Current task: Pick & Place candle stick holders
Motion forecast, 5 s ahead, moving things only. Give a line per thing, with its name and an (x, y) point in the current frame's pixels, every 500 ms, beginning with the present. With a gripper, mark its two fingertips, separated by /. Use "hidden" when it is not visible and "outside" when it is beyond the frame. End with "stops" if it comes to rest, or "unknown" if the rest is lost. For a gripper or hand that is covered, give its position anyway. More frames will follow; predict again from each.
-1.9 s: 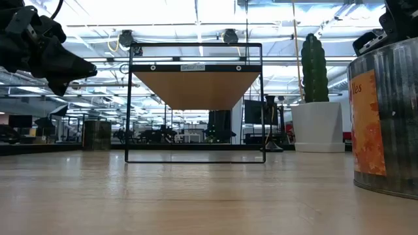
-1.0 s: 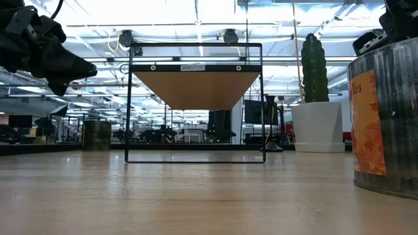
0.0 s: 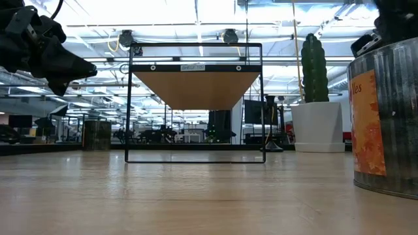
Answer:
robot's left gripper: (98, 72)/(96, 68) (98, 72)/(96, 68) (99, 73)/(97, 70) (103, 56)/(102, 51) (101, 7)/outside (92, 11)/(92, 1) outside outside outside outside outside
robot's right gripper: (374, 12)/(372, 14) (363, 19)/(361, 21) (364, 10)/(362, 12) (365, 5)/(362, 7) (365, 3)/(363, 5) outside stops

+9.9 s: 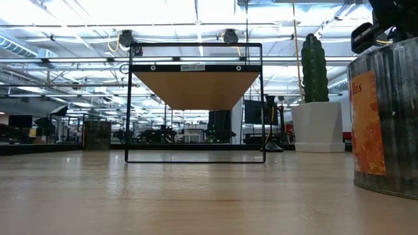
black candlestick holder: hidden hidden hidden (36, 23) (79, 6) (109, 1) (156, 1) (198, 1) (218, 6) (231, 9) (229, 16)
robot's right gripper: outside outside outside (337, 2)/(336, 4) outside outside outside outside outside outside outside

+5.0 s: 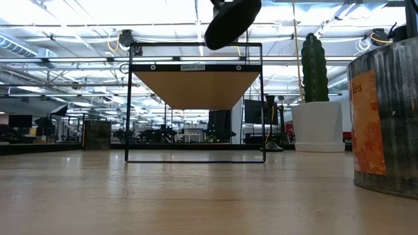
black candlestick holder: (229, 16) (256, 11) (278, 8) (289, 8) (291, 7) (290, 8) (290, 6) (291, 5) (285, 12) (282, 9) (285, 0)

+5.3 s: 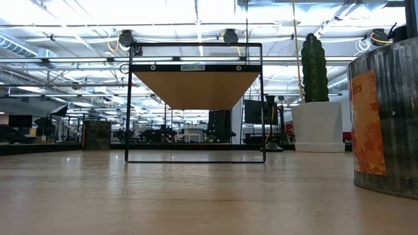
black candlestick holder: hidden (251, 1) (234, 2) (217, 17) (212, 42) (210, 61) (216, 67) (213, 74) (213, 77) stops
robot's left gripper: outside outside (173, 11)/outside (146, 24)/(149, 3) (141, 35)/(142, 16) (142, 39)/(143, 20) stops
robot's right gripper: outside outside outside outside (197, 24)/(197, 25) (202, 45)/(202, 46) (206, 57)/(206, 58) (207, 60)/(208, 60) (207, 62)/(208, 62) (203, 65)/(206, 66) (201, 61)/(208, 65)

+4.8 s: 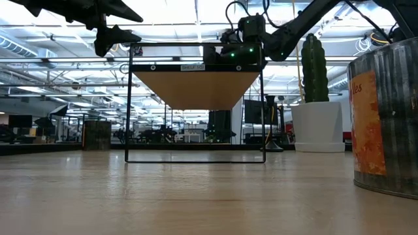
robot's right gripper: (202, 63)/(207, 66) (199, 62)/(209, 67) (203, 64)/(214, 68) (222, 67)/(232, 70) (248, 78)/(257, 76) (259, 85)/(269, 83) (264, 92)/(273, 89) (265, 96)/(274, 92) (271, 98)/(278, 95) stops

